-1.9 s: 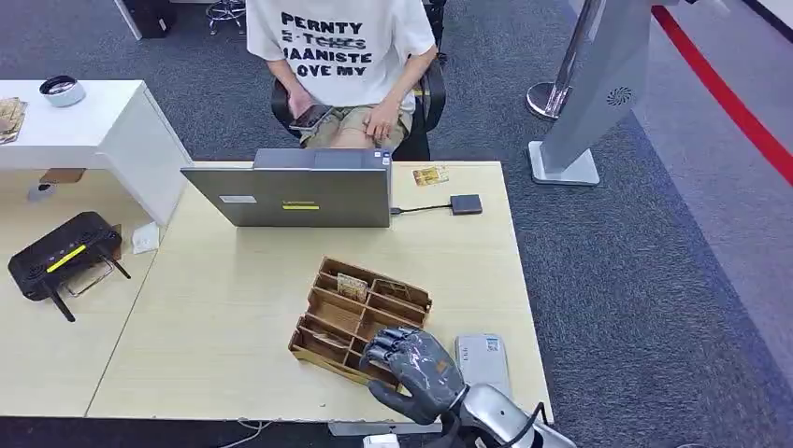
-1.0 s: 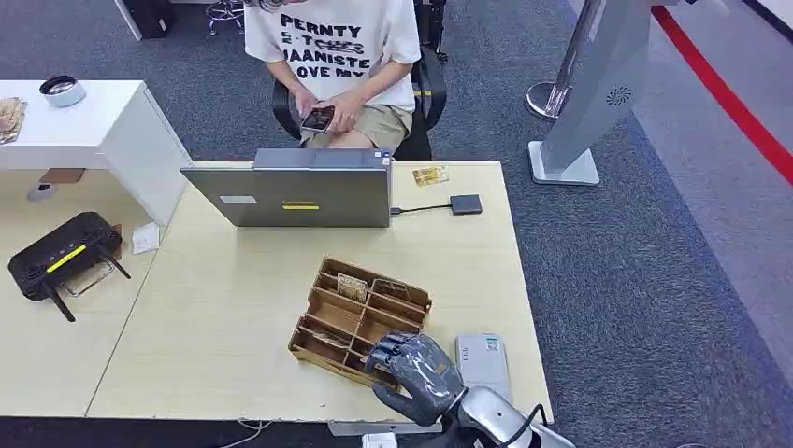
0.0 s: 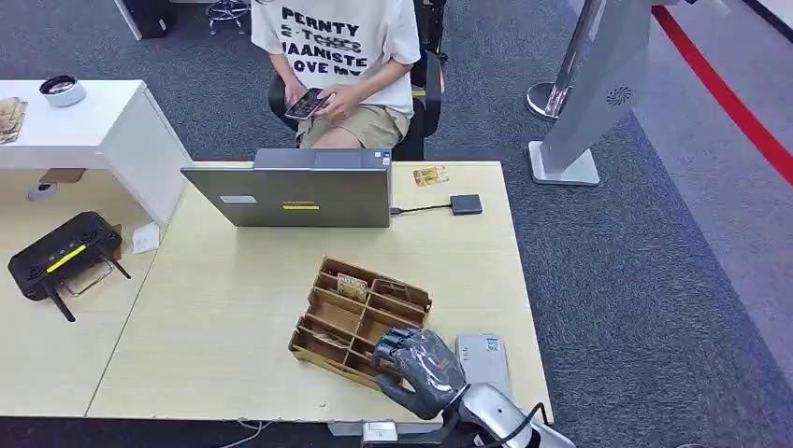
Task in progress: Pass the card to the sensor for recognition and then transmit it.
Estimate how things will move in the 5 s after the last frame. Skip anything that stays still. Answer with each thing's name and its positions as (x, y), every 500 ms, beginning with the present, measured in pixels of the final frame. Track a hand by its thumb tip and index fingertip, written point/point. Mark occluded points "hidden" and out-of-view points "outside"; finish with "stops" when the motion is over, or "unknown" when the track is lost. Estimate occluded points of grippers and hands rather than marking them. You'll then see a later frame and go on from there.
wooden compartment organizer: (361, 325) (361, 325) (366, 330) (372, 334) stops
yellow printed card: (352, 287) (352, 287) (358, 292) (363, 296) stops
black smartphone: (307, 104) (328, 108) (322, 105) (316, 102) (315, 102) (318, 104) (334, 110) (329, 111) (311, 107) (313, 107) (321, 108)
robot hand: (378, 377)/(374, 365) (382, 376)/(377, 360) (383, 376)/(379, 364) (385, 375)/(381, 367) (383, 367)/(380, 359) (380, 356)/(378, 347) (380, 340)/(379, 332) (346, 352)/(344, 345) (324, 374)/(311, 354) (327, 376)/(313, 355) (334, 371)/(323, 353)
human hand on the left: (305, 94)/(300, 113) (318, 103)/(321, 116) (314, 99)/(315, 114) (309, 96)/(309, 112) (309, 95)/(308, 111) (312, 97)/(310, 112) (328, 108)/(324, 119) (327, 107)/(320, 119) (311, 99)/(305, 115) (311, 97)/(305, 114) (317, 98)/(312, 114)
human hand on the right: (318, 95)/(316, 113) (330, 111)/(339, 124) (327, 106)/(331, 121) (325, 101)/(323, 118) (332, 106)/(332, 121) (342, 113)/(347, 124) (358, 115)/(363, 124) (355, 117)/(360, 126) (339, 119)/(344, 127) (341, 118)/(346, 127) (350, 118)/(355, 126)

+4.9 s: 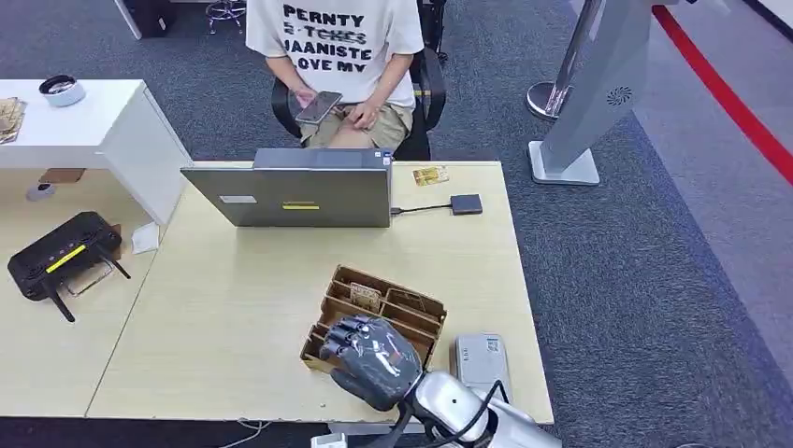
yellow printed card: hidden hidden hidden hidden (341, 349) (341, 349) (339, 350) (342, 327) (371, 263) (400, 199) (430, 138)
robot hand: (333, 373)/(322, 355) (336, 366)/(325, 346) (338, 364)/(323, 342) (340, 363)/(325, 341) (343, 362)/(331, 339) (346, 358)/(338, 339) (347, 354)/(342, 343) (347, 342)/(343, 327) (374, 279)/(373, 264) (402, 216)/(403, 201) (431, 154)/(435, 140)
human hand on the right: (347, 118)/(352, 126) (360, 119)/(365, 127) (350, 120)/(354, 129) (341, 121)/(345, 130) (337, 121)/(341, 129) (351, 121)/(357, 129) (365, 123)/(370, 131) (359, 123)/(364, 131) (354, 122)/(359, 131) stops

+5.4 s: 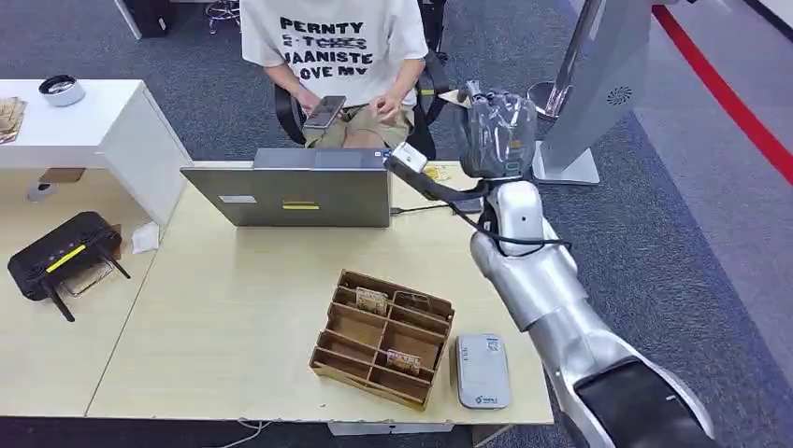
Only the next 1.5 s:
yellow printed card: (456, 98) (455, 101) (452, 108) (413, 116)
black smartphone: (325, 111) (317, 114) (300, 108) (304, 108)
robot hand: (460, 109)/(463, 94) (462, 111)/(466, 97) (458, 119)/(462, 101) (425, 181)/(484, 121)
human hand on the left: (318, 104)/(313, 119) (313, 105)/(307, 120) (300, 98)/(294, 114) (304, 98)/(298, 115)
human hand on the right: (369, 108)/(375, 118) (447, 100)/(466, 99) (441, 104)/(458, 99) (415, 109)/(424, 113)

